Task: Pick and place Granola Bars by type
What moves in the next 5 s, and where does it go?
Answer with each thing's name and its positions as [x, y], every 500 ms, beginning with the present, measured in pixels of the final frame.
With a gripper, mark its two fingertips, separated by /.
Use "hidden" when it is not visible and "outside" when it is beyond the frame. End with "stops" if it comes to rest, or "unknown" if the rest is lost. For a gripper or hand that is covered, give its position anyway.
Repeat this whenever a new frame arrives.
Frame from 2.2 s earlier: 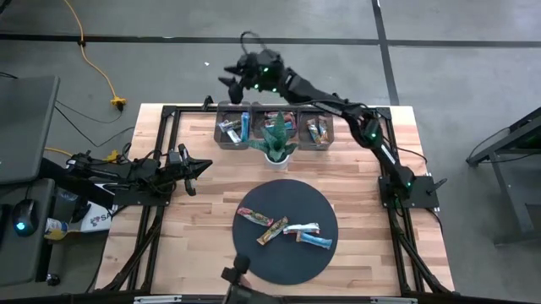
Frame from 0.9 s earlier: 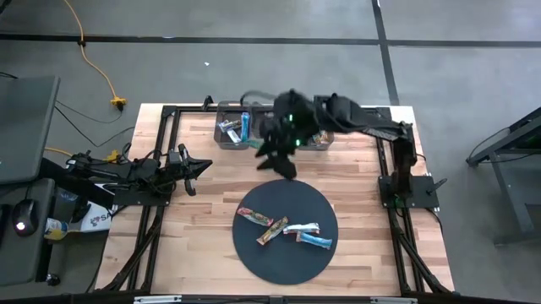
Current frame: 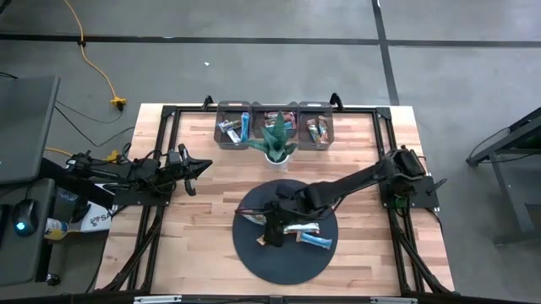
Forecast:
pink granola bar: [255, 217] [255, 217] [255, 217] [255, 217] [255, 217] [254, 215] [238, 211] [213, 170] [223, 107] [267, 83] [273, 97]
right gripper: [265, 208]/[263, 220] [263, 209]/[261, 221] [262, 211]/[259, 223] [260, 212]/[257, 223] [257, 213]/[255, 222] [254, 213]/[254, 218] [240, 209]/[239, 213] [218, 170]/[217, 174] [230, 108]/[228, 113] [270, 81]/[267, 85] [276, 95]/[273, 99]

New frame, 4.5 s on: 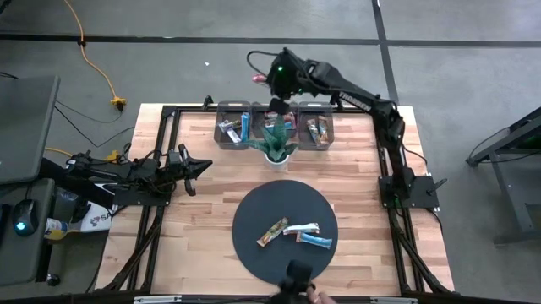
pink granola bar: [267, 83] [273, 97] [277, 110] [277, 111] [279, 116] stops
right gripper: [270, 81]/[267, 85] [276, 95]/[273, 99] [281, 107]/[278, 111] [281, 108]/[278, 112] [283, 107]/[277, 114] [283, 92]/[276, 100] [277, 64]/[272, 70] [270, 54]/[269, 58] [272, 97]/[274, 100] [271, 163]/[273, 167] [274, 210]/[277, 216]

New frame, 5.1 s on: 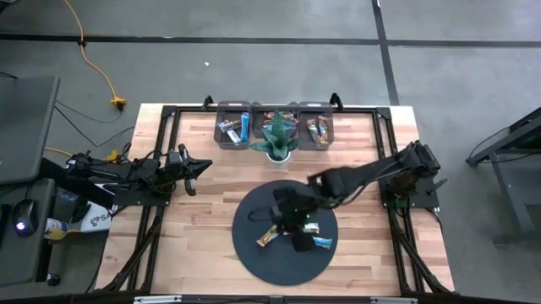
right gripper: [275, 219]/[278, 225] [275, 221]/[279, 229] [275, 224]/[280, 232] [275, 226]/[281, 235] [273, 226]/[279, 236] [270, 227]/[276, 236] [268, 225]/[275, 235] [268, 227]/[275, 235] [269, 228]/[274, 234] stops

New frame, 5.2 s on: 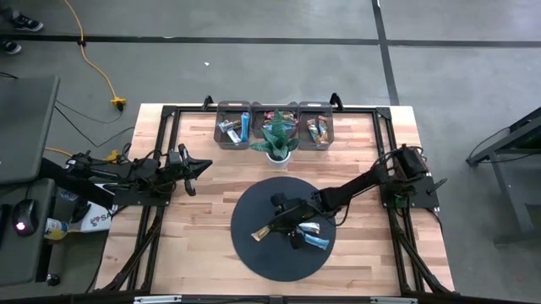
gold and green granola bar: [269, 229] [255, 208] [259, 133] [289, 87] [313, 91] [318, 110] [319, 126] [315, 129] stops
right gripper: [268, 225]/[270, 230] [256, 205]/[257, 210] [261, 132]/[259, 136] [292, 87]/[288, 91] [316, 92]/[312, 94] [320, 110]/[316, 112] [322, 125]/[317, 127] [323, 125]/[312, 128] [319, 112]/[311, 117] [313, 132]/[311, 139] [307, 168]/[306, 177]

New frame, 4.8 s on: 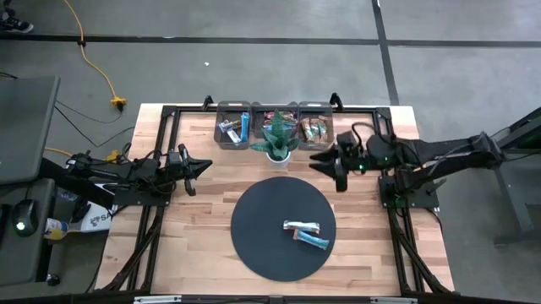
right gripper: [309, 157]/[309, 165] [303, 184]/[302, 195] [300, 205]/[298, 217] [302, 224]/[299, 236] [310, 233]/[307, 245] [310, 234]/[306, 245] [309, 233]/[305, 244] [308, 233]/[304, 243] [307, 232]/[303, 243] [306, 234]/[303, 241] [306, 237]/[303, 243]

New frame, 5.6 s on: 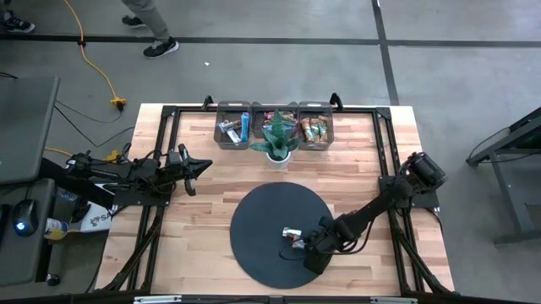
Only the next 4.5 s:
blue granola bar: [309, 245] [292, 236] [286, 181] [298, 112] [320, 93] [324, 98] [317, 112] [315, 122] [315, 126] [315, 127]
right gripper: [306, 241]/[304, 247] [297, 234]/[295, 239] [288, 180]/[286, 184] [301, 114]/[297, 117] [323, 96]/[318, 98] [327, 100]/[323, 101] [320, 112]/[316, 114] [319, 119]/[313, 122] stops

